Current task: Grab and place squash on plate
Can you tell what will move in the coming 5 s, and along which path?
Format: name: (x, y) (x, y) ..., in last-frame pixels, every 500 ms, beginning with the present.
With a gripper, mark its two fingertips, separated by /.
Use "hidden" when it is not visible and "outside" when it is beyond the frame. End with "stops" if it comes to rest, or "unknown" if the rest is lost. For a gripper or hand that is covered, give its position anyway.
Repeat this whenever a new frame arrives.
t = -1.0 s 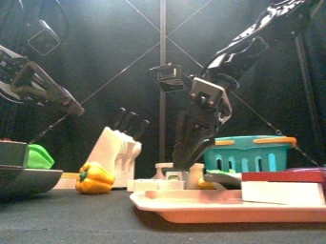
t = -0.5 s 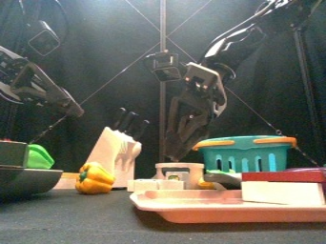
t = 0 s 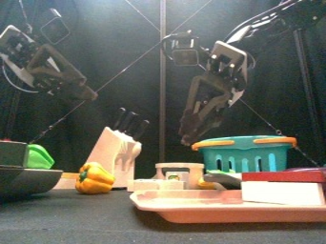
yellow bell pepper: (95, 179) (95, 179) (95, 179) (95, 179) (95, 179) (95, 179) (95, 179) (98, 176) (107, 159) (122, 144) (152, 129)
left gripper: (85, 80)/(95, 97) (95, 73)/(98, 95) (96, 102)/(97, 117) (92, 128)/(90, 134) (95, 142)/(87, 146) (95, 170)/(86, 167) (101, 184)/(92, 179) (104, 182)/(95, 177) (114, 162)/(104, 160) (127, 142)/(115, 147) (156, 118)/(139, 133)
right gripper: (182, 133)/(185, 144) (190, 122)/(191, 134) (207, 112)/(205, 127) (215, 114)/(212, 129) (216, 117)/(213, 131) (216, 121)/(213, 134) (217, 123)/(214, 136) (218, 124)/(214, 136) (218, 125)/(215, 137) (219, 127)/(217, 139) (220, 128)/(218, 140)

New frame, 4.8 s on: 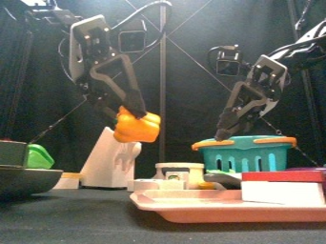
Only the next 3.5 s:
yellow bell pepper: (137, 126) (177, 134) (188, 161) (187, 171) (185, 179) (183, 180) stops
left gripper: (141, 117)/(126, 130) (180, 121)/(160, 139) (194, 151)/(172, 161) (193, 161)/(171, 168) (192, 170)/(170, 174) (193, 169)/(171, 175) (198, 157)/(178, 171) (199, 140)/(187, 161)

